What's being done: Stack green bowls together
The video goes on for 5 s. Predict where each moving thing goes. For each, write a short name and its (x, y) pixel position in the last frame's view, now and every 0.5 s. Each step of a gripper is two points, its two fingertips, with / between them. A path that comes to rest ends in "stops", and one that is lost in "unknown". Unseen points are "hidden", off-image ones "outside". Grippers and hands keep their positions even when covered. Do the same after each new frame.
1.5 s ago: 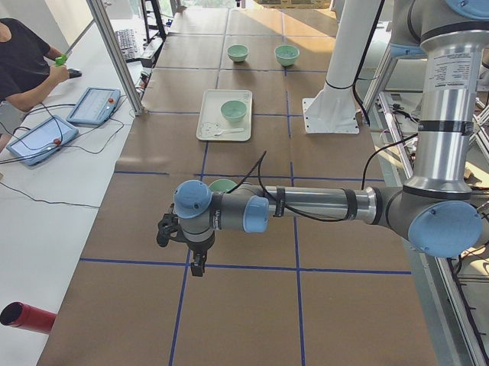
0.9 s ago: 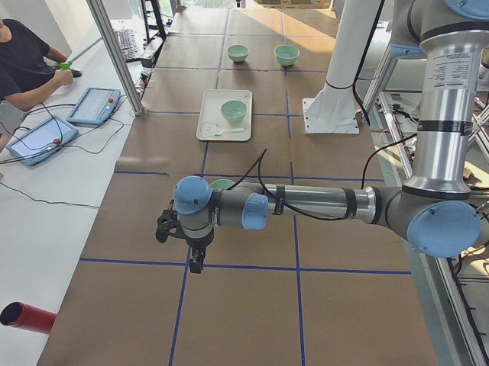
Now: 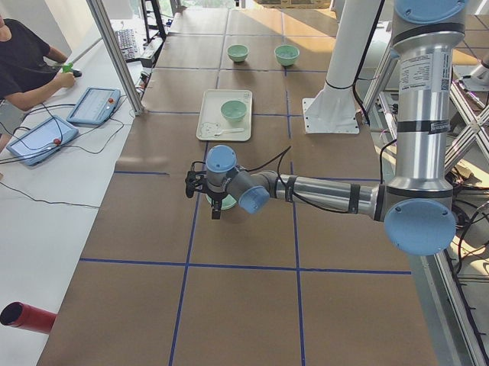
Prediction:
green bowl: (222, 194) (222, 194) (222, 194) (222, 192) (222, 183) (222, 174) (220, 160) (215, 144) (210, 127) (214, 117) (220, 108)
robot's left gripper: (215, 216)/(216, 194) (225, 212)/(224, 192) (226, 215)/(225, 197) (227, 215)/(226, 206) (226, 209)/(226, 207) (229, 194)/(229, 193) (221, 169)/(221, 168) (215, 150)/(215, 149) (217, 136)/(217, 136) (223, 125)/(223, 125) (227, 111)/(227, 111)
robot's right gripper: (238, 7)/(237, 2) (238, 7)/(237, 2) (238, 7)/(237, 2) (238, 7)/(236, 2) (238, 7)/(236, 2) (236, 9)/(234, 4) (233, 26)/(233, 21) (235, 42)/(236, 37) (238, 50)/(239, 44) (239, 51)/(239, 49) (238, 50)/(238, 50)

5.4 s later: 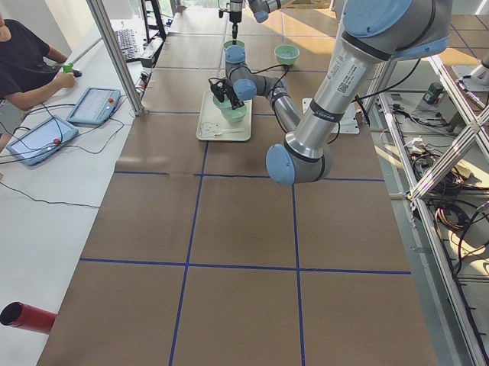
green bowl: (225, 101) (229, 105) (232, 109) (234, 111) (234, 111) (234, 111) (234, 111) hidden hidden hidden hidden
robot's left gripper: (235, 110)/(234, 109) (238, 111)/(238, 111) (242, 113)/(238, 108) (239, 114)/(231, 101) (226, 116)/(220, 102) (213, 126)/(209, 110) (202, 141)/(201, 124) (198, 149)/(199, 131) (198, 150)/(199, 133) (198, 153)/(199, 135) (197, 168)/(200, 150)
robot's right gripper: (235, 45)/(235, 45) (232, 42)/(232, 41) (231, 41)/(231, 41) (225, 42)/(225, 42) (221, 58)/(221, 58) (222, 75)/(222, 75) (230, 89)/(230, 89) (235, 95)/(235, 95) (233, 96)/(234, 94) (230, 89)/(232, 82) (235, 65)/(234, 56)

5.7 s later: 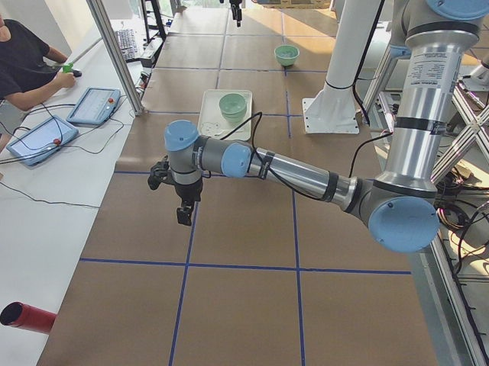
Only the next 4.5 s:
robot's left gripper: (188, 222)/(197, 200) (197, 263)/(206, 237) (206, 273)/(213, 245) stops
robot's right gripper: (239, 29)/(235, 22) (242, 14)/(238, 9) (240, 12)/(238, 7) (242, 7)/(240, 2) (245, 5)/(244, 0) stops

